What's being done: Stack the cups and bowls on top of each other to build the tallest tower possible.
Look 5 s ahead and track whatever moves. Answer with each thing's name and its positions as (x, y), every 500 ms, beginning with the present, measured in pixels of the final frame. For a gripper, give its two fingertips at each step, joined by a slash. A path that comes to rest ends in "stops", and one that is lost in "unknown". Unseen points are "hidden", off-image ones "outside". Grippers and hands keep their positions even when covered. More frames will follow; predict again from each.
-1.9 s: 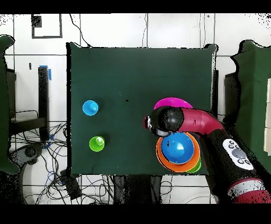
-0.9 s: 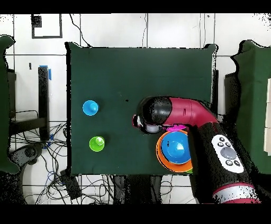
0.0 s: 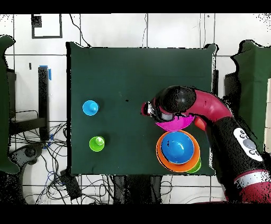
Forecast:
gripper: (144, 113)/(152, 114) (144, 114)/(152, 114) (146, 111)/(154, 110) (150, 108)/(158, 105) (160, 106)/(168, 102) (161, 110)/(168, 105) (151, 113)/(158, 109) (146, 116)/(153, 113) (149, 120)/(155, 117) (154, 120)/(161, 115) (149, 119)/(156, 114)

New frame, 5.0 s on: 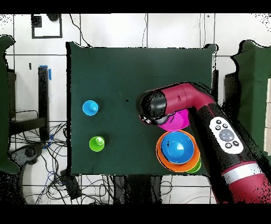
pink bowl: (173, 113) (173, 113) (173, 113) (173, 113) (173, 113) (173, 113) (173, 113) (173, 113) (173, 113) (173, 114) (174, 121)
gripper: (149, 118)/(155, 114) (150, 116)/(150, 116) (149, 112)/(149, 112) (149, 112)/(149, 112) (151, 116)/(157, 111) (151, 116)/(158, 110) (152, 118)/(158, 113) (153, 124)/(158, 120) (156, 122)/(156, 122) (156, 122)/(156, 122) (164, 128)/(164, 128)

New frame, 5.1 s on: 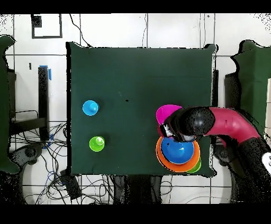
pink bowl: (174, 122) (179, 128) (174, 139) (171, 139) (174, 143) (177, 146) (179, 146) (180, 146) stops
gripper: (166, 129)/(166, 129) (175, 135)/(175, 135) (169, 143)/(169, 143) (167, 149)/(167, 149) (168, 154)/(168, 154) (171, 160)/(171, 160) (172, 161)/(172, 161) (172, 161)/(172, 161) (171, 161)/(171, 161) (173, 159)/(173, 159) (172, 161)/(172, 161)

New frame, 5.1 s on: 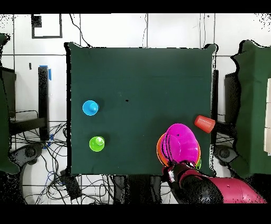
gripper: (172, 162)/(172, 162) (171, 163)/(171, 163) (166, 165)/(175, 162) (164, 168)/(172, 165) (152, 164)/(160, 160) (149, 148)/(158, 145) (161, 141)/(169, 139) (153, 145)/(162, 147) (143, 160)/(151, 164) (136, 156)/(145, 160) (111, 148)/(120, 149)

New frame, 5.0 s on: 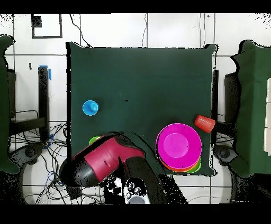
gripper: (110, 148)/(120, 149) (107, 151)/(117, 152) (112, 146)/(120, 146) (108, 150)/(116, 150) (107, 154)/(115, 154) (110, 148)/(117, 148) (116, 142)/(123, 144) (119, 137)/(126, 141) (107, 141)/(114, 145) (101, 142)/(108, 145) (103, 142)/(110, 145)

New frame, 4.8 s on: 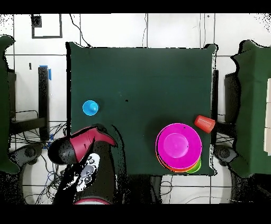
gripper: (102, 141)/(110, 144) (105, 143)/(112, 146) (107, 145)/(113, 147) (108, 142)/(115, 145) (106, 138)/(113, 141) (100, 134)/(107, 138) (93, 132)/(101, 135) (92, 126)/(100, 129) (94, 127)/(102, 131) (94, 140)/(102, 144) (94, 144)/(102, 148)

